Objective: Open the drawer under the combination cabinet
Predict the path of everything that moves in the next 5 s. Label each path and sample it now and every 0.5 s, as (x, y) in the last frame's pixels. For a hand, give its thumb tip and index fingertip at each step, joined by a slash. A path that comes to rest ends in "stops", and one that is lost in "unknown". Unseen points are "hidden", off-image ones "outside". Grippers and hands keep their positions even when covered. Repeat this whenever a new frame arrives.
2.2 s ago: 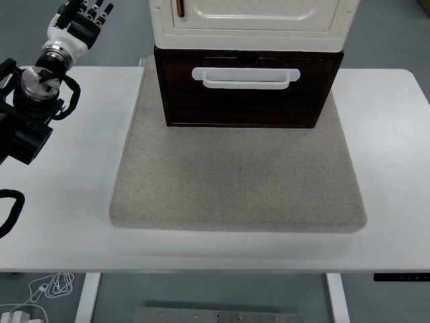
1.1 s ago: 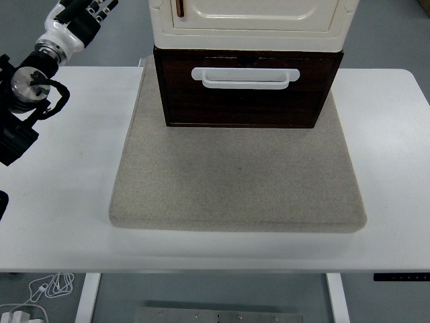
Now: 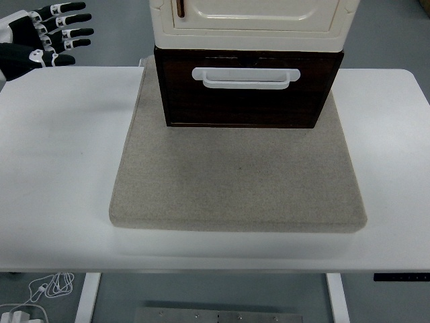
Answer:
black and white robot hand: (75, 61)/(86, 5) (102, 75)/(130, 8) (124, 70)/(161, 2) (135, 64)/(175, 0) (147, 73)/(189, 5) (167, 85)/(211, 16) (188, 108)/(233, 50) (197, 106)/(239, 55) (200, 105)/(239, 55) (211, 109)/(248, 62) (221, 115)/(258, 70)

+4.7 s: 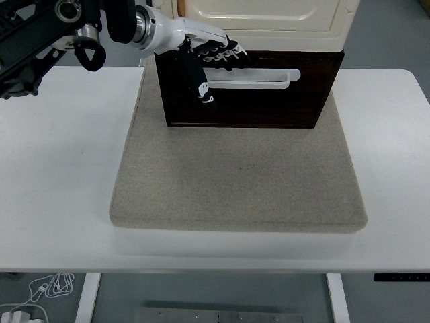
black and white robot hand: (216, 110)/(253, 65) (225, 118)/(261, 73) (231, 122)/(267, 79) (234, 117)/(271, 73) (230, 118)/(266, 75) (228, 122)/(262, 79) (228, 124)/(263, 81) (229, 125)/(265, 82) (231, 124)/(266, 82) (231, 127)/(266, 84) (232, 129)/(268, 87)

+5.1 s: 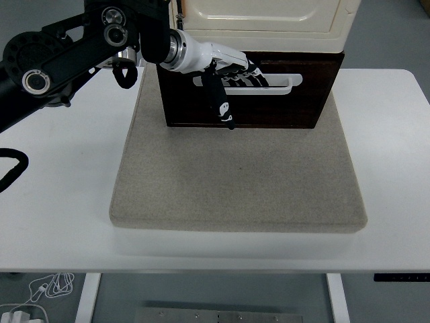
black and white robot hand: (232, 129)/(268, 87) (236, 123)/(269, 79) (238, 124)/(272, 80) (239, 129)/(274, 86) (240, 132)/(276, 90) (240, 134)/(278, 92) (243, 136)/(282, 93) (248, 130)/(285, 85) (246, 134)/(283, 91) (245, 139)/(285, 98) (247, 136)/(287, 93)

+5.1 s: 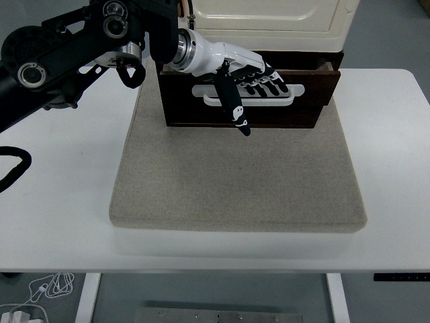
black and white robot hand: (248, 135)/(288, 92) (244, 135)/(282, 92) (242, 138)/(281, 95) (241, 135)/(279, 92) (238, 135)/(276, 92) (238, 137)/(277, 94) (237, 139)/(277, 96) (235, 141)/(276, 97) (235, 140)/(275, 96) (234, 141)/(273, 100) (234, 143)/(274, 101)

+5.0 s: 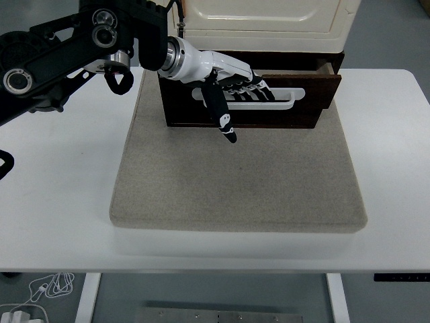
black and white robot hand: (234, 143)/(274, 101) (235, 144)/(275, 102) (236, 145)/(277, 102) (238, 147)/(280, 105) (241, 151)/(286, 109) (242, 153)/(288, 111) (238, 149)/(281, 107) (233, 148)/(275, 105) (236, 145)/(279, 101) (254, 106)/(299, 57) (275, 54)/(320, 0)

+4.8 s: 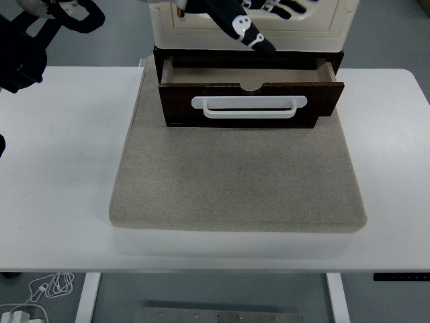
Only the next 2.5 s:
black and white robot hand: (275, 54)/(320, 0) outside outside outside outside (75, 0)/(91, 0)

